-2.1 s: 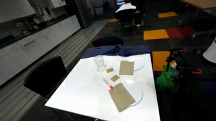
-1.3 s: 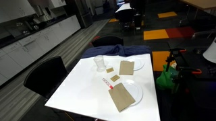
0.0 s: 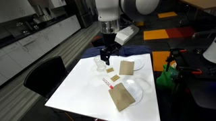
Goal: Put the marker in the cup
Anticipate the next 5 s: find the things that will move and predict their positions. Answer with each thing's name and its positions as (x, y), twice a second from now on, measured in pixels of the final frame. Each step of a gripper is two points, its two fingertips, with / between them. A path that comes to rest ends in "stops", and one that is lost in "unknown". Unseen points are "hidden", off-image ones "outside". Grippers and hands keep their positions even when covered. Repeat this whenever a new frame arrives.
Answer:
gripper: (117, 56)/(108, 64) (112, 65)/(103, 72) (110, 71)/(101, 79) (110, 75)/(102, 82) (110, 74)/(101, 82) (110, 75)/(102, 82) (111, 76)/(104, 83) (111, 79)/(104, 85) (109, 82)/(105, 85) (108, 85)/(106, 86) (105, 81)/(103, 83)

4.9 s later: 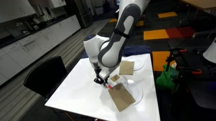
white marker with red cap: (106, 84) (102, 76) (99, 67) (97, 59) (94, 58) (91, 55) (93, 51) (96, 47) (97, 46) (97, 49) (97, 52)
gripper: (106, 83)/(104, 85) (102, 76)/(101, 77) (99, 64)/(98, 66) (99, 58)/(97, 60) (95, 59)/(92, 61) (92, 55)/(90, 56) (94, 50)/(92, 51) (98, 47)/(95, 47) (98, 45)/(96, 46) (98, 48)/(95, 48) (97, 50)/(95, 50)

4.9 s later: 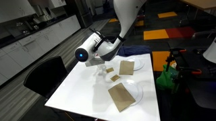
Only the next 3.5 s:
white marker with red cap: (97, 51) (97, 55) (98, 60) (99, 62) (100, 63) stops
gripper: (97, 50)/(95, 50) (97, 52)/(96, 53) (98, 54)/(96, 55) (101, 55)/(94, 56) (102, 55)/(93, 57) (99, 51)/(89, 52) (97, 41)/(86, 42) (101, 32)/(89, 33)

